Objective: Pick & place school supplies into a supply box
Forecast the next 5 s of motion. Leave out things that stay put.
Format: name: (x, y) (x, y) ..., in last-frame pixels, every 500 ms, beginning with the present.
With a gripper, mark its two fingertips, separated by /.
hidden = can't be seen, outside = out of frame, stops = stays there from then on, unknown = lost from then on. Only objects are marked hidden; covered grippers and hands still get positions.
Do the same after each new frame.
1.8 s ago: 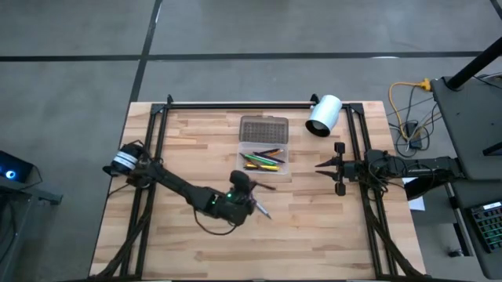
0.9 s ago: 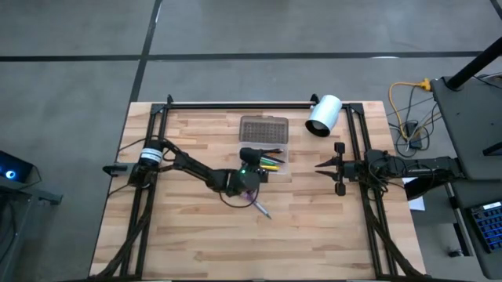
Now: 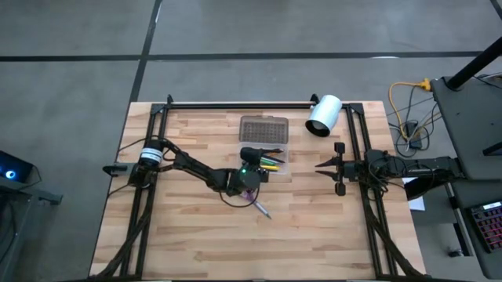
purple-handled scissors: (254, 201) (254, 201) (254, 201) (254, 201) (254, 201) (254, 201) (254, 201) (254, 201) (254, 199) (257, 194) (263, 186)
robot's left gripper: (261, 149)/(261, 150) (261, 148)/(262, 151) (262, 151)/(262, 154) (264, 157)/(264, 160) (262, 166)/(263, 170) (248, 187)/(247, 191) (242, 191)/(241, 196) (241, 191)/(240, 196) (243, 193)/(242, 197) (242, 197)/(242, 197) (251, 184)/(251, 185)

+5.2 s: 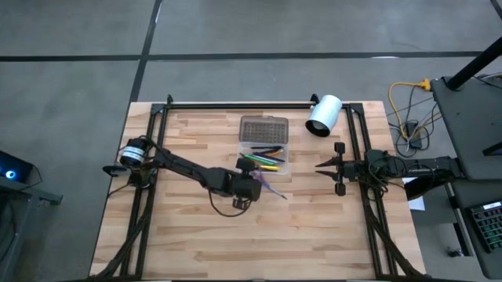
purple-handled scissors: (265, 183) (261, 169) (257, 157) stops
robot's left gripper: (253, 181)/(253, 181) (255, 166)/(255, 166) (246, 155)/(246, 155) (246, 155)/(246, 155) (250, 160)/(250, 161) (252, 158)/(252, 162) (246, 160)/(245, 164) (246, 160)/(245, 165) (244, 160)/(243, 165) (247, 158)/(246, 162) (245, 158)/(244, 158)

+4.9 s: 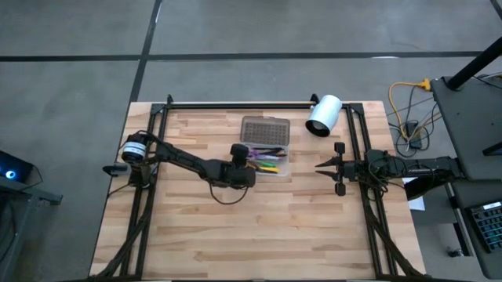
purple-handled scissors: (260, 155) (260, 160) (261, 165) stops
robot's left gripper: (245, 159)/(245, 160) (244, 158)/(244, 158) (247, 166)/(247, 166) (250, 166)/(250, 166) (250, 162)/(249, 165) (249, 152)/(248, 156) (252, 166)/(251, 171) (245, 162)/(245, 168) (234, 161)/(235, 167) (207, 147)/(209, 152) (195, 145)/(197, 151)

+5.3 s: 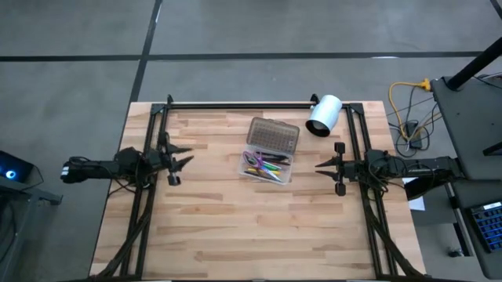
robot's left gripper: (194, 150)/(196, 155) (200, 165)/(200, 170) (203, 169)/(203, 174) (205, 172)/(204, 177) stops

